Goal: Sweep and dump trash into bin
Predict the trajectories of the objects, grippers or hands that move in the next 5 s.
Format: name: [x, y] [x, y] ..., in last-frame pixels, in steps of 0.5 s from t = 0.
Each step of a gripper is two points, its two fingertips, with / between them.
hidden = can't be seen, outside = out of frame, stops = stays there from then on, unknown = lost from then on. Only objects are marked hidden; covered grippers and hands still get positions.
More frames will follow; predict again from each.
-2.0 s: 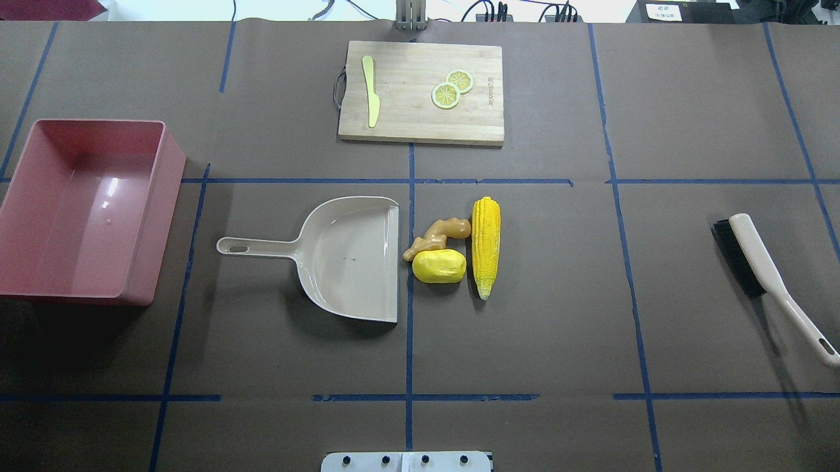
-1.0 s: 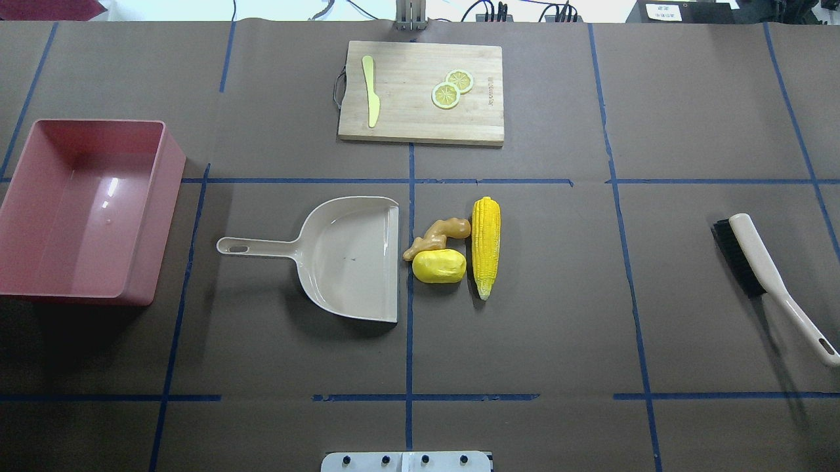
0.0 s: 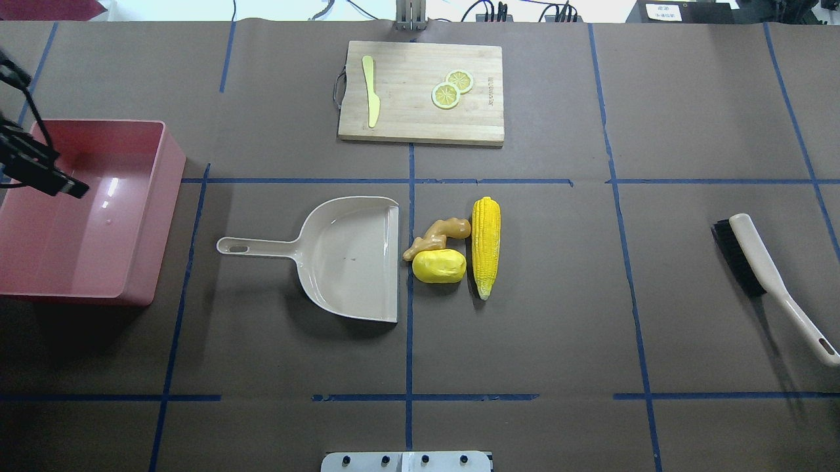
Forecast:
white brush with black bristles: [766, 277] [766, 277] [766, 277] [766, 277] [766, 277] [764, 277] [746, 270] [682, 254] [633, 248] [607, 255] [580, 262]
robot's left gripper: [59, 162]/[86, 193] [148, 173]/[169, 209] [177, 180]/[197, 218] [177, 178]/[198, 216] [178, 177]/[198, 216] [184, 177]/[205, 215] [226, 193]/[244, 236] [239, 201]/[246, 249] [255, 228]/[258, 276] [265, 240]/[267, 285] [271, 249]/[272, 270]
robot's right gripper: outside outside [786, 268]/[836, 261] [768, 298]/[816, 290] [758, 314]/[796, 307] [767, 320]/[782, 317] [749, 311]/[761, 307] [686, 291]/[697, 287] [632, 287]/[644, 282] [600, 298]/[612, 294] [578, 304]/[591, 299]

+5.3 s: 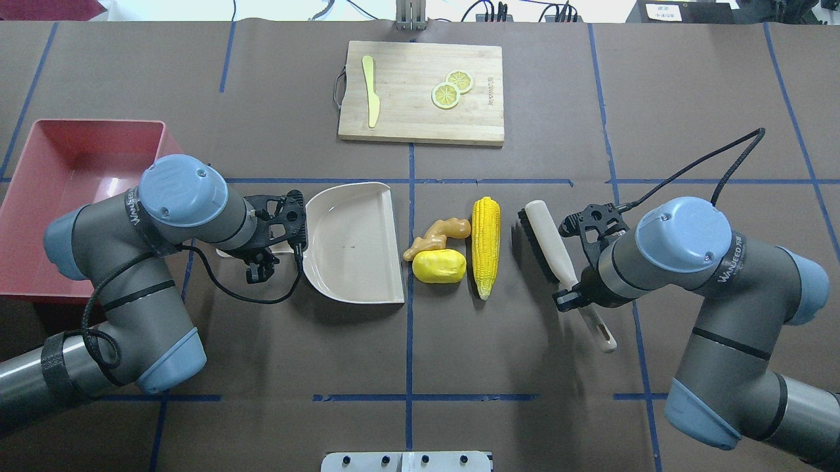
beige dustpan: [340, 245] [347, 239] [354, 235] [363, 236] [373, 240] [384, 241] [390, 238] [396, 231] [396, 221] [392, 206] [363, 179]
white brush with black bristles: [562, 266] [552, 274] [540, 283] [523, 292] [502, 290] [482, 288] [459, 293] [477, 268] [494, 255] [519, 247] [570, 233]
yellow corn cob: [486, 245] [486, 245] [485, 245] [481, 245] [462, 242] [443, 239] [425, 240] [426, 230] [427, 218] [423, 200] [392, 172]
yellow potato: [438, 266] [438, 266] [439, 266] [439, 268] [431, 274] [413, 270] [398, 261] [401, 251] [405, 242] [404, 229] [376, 205]
brown ginger root: [437, 237] [438, 236] [438, 235] [436, 236] [421, 240] [400, 238] [390, 225] [386, 217] [381, 210] [374, 199] [342, 174]
robot's left gripper: [272, 245]/[273, 261] [278, 233]/[279, 250] [284, 235]/[285, 251] [293, 237]/[294, 253] [305, 238]/[306, 254] [315, 239]/[316, 256] [329, 237]/[330, 253] [331, 235]/[334, 251] [329, 232]/[334, 248] [331, 231]/[337, 246] [300, 205]/[307, 221]
robot's right gripper: [565, 306]/[577, 301] [554, 313]/[566, 309] [540, 324]/[553, 321] [521, 332]/[534, 330] [501, 328]/[514, 326] [480, 325]/[493, 322] [454, 330]/[467, 328] [465, 311]/[479, 310] [497, 294]/[511, 293] [506, 291]/[520, 290] [573, 276]/[587, 275]

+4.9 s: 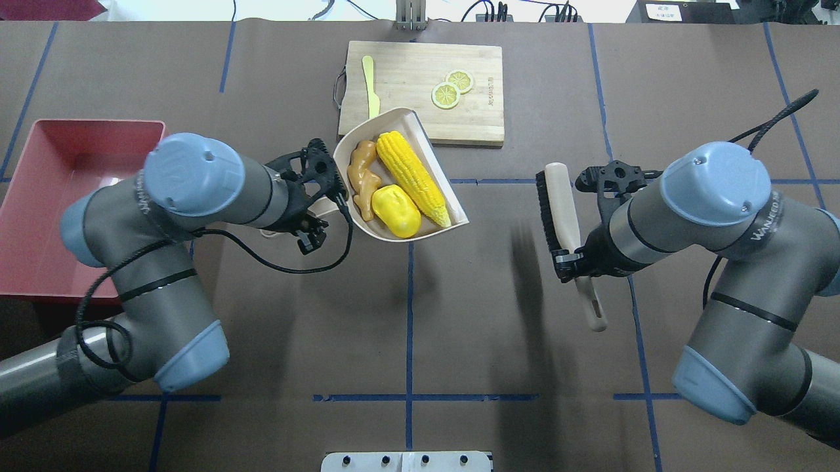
beige dustpan: [383, 184] [264, 155] [144, 127] [67, 119] [36, 136] [4, 152] [3, 161] [8, 168] [74, 136] [211, 175] [307, 243]
white brush with black bristles: [567, 233] [585, 231] [602, 229] [612, 228] [614, 228] [615, 228] [613, 229] [610, 229] [607, 231] stops
yellow corn cob: [412, 177] [294, 145] [175, 114] [94, 109] [52, 134] [11, 160] [82, 173] [149, 183] [151, 184] hidden hidden
yellow potato: [395, 210] [279, 182] [164, 154] [102, 139] hidden hidden hidden [96, 223] [96, 223] [96, 223] hidden
brown ginger root: [362, 178] [244, 156] [126, 133] [63, 121] hidden hidden hidden [89, 174] hidden [101, 170] [101, 170]
robot's left gripper: [313, 209]/[320, 225] [209, 188]/[217, 203] [73, 168]/[85, 182] outside outside outside outside outside outside [134, 182]/[133, 202] [240, 243]/[240, 261]
robot's right gripper: [561, 278]/[576, 277] [602, 271]/[616, 270] [608, 270]/[622, 269] [608, 270]/[623, 269] [610, 271]/[625, 269] [611, 270]/[625, 269] [608, 270]/[622, 268] [606, 271]/[620, 270] [603, 274]/[617, 272] stops

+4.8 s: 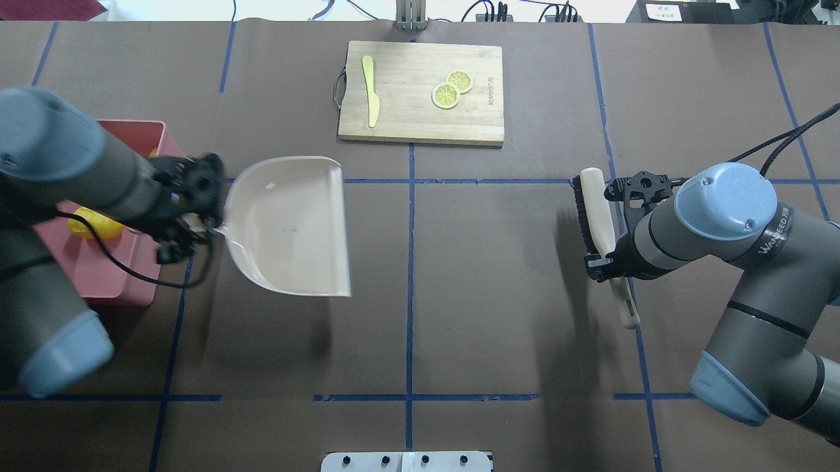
beige dustpan: [280, 227] [331, 257] [332, 260] [325, 262] stops
white brush with black bristles: [602, 235] [602, 235] [597, 239] [583, 242] [590, 237] [642, 234] [717, 244] [751, 257] [757, 260] [752, 264] [748, 264]
robot's left gripper: [199, 221]/[198, 240] [255, 254]/[254, 272] [258, 251]/[257, 270] [255, 232]/[255, 278] [230, 188]/[234, 244] [108, 140]/[130, 197] outside/[7, 163] outside outside outside outside
robot's right gripper: [598, 278]/[612, 276] [598, 277]/[612, 276] [591, 280]/[606, 279] [574, 284]/[588, 283] [575, 278]/[589, 277] [637, 275]/[651, 274] [722, 289]/[738, 288] [749, 298]/[763, 297] [751, 300]/[766, 301] [747, 300]/[770, 301] [747, 278]/[799, 283]

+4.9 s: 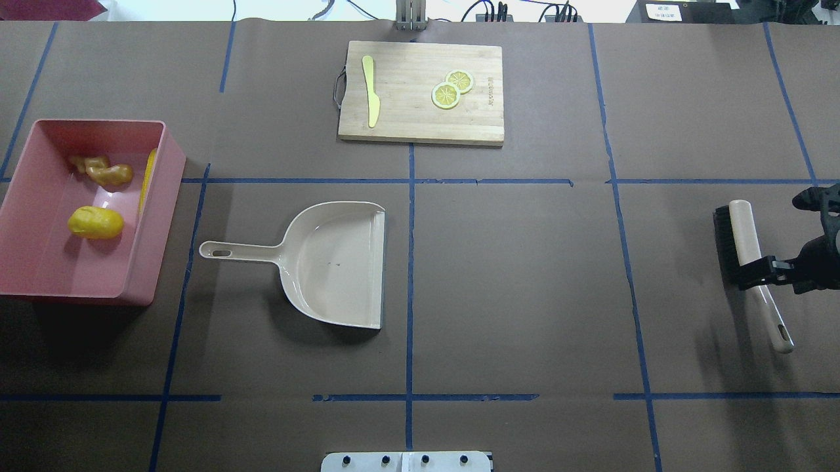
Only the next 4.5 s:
robot's right gripper: [743, 285]/[792, 288] [810, 250]/outside outside outside outside outside outside stops

